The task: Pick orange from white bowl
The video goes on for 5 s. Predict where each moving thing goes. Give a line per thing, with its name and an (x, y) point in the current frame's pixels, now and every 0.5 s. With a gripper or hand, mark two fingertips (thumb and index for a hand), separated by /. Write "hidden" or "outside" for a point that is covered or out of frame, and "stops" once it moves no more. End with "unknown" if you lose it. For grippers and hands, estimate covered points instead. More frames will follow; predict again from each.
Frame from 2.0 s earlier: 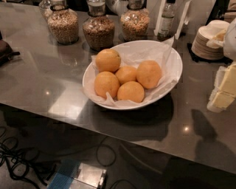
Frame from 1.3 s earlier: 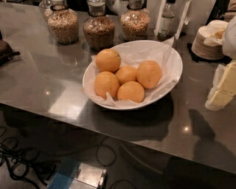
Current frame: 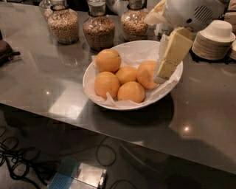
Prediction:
robot gripper: (158, 80)/(145, 21) (125, 64)/(119, 8) (112, 58)/(109, 4) (106, 56)/(103, 7) (100, 57)/(99, 14) (105, 64)/(103, 29) (107, 68)/(106, 37) (105, 66)/(104, 42) (104, 64)/(102, 47) (107, 68)/(106, 50) (110, 72)/(110, 53)

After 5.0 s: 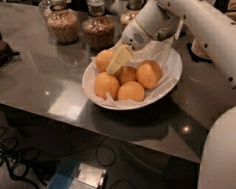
robot gripper: (110, 72)/(110, 53) (108, 70)/(108, 53) (106, 68)/(107, 52) (102, 68)/(105, 52) (98, 69)/(104, 53) (96, 73)/(103, 55) (96, 73)/(104, 55) (92, 62)/(99, 47) (88, 56)/(95, 42) (93, 62)/(99, 47) (97, 67)/(103, 52)

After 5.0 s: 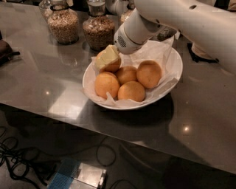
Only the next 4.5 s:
orange: (108, 61) (108, 61) (110, 56) (111, 50) (113, 43) (118, 33) (119, 25) (128, 26) (127, 28) (127, 30)
glass jar of pale cereal: (52, 9) (52, 9) (49, 11) (45, 14) (41, 17) (38, 20) stops
robot gripper: (97, 67)/(103, 52) (98, 69)/(104, 53) (99, 66)/(105, 49) (101, 61)/(107, 43) (103, 55)/(109, 36) (110, 47)/(114, 21) (117, 43)/(117, 11) (129, 50)/(123, 8) (129, 54)/(120, 10) (129, 57)/(119, 11)
human hand: outside outside outside outside (43, 1)/(39, 3) (38, 2)/(33, 6) (38, 2)/(25, 5) (38, 3)/(25, 7) outside outside

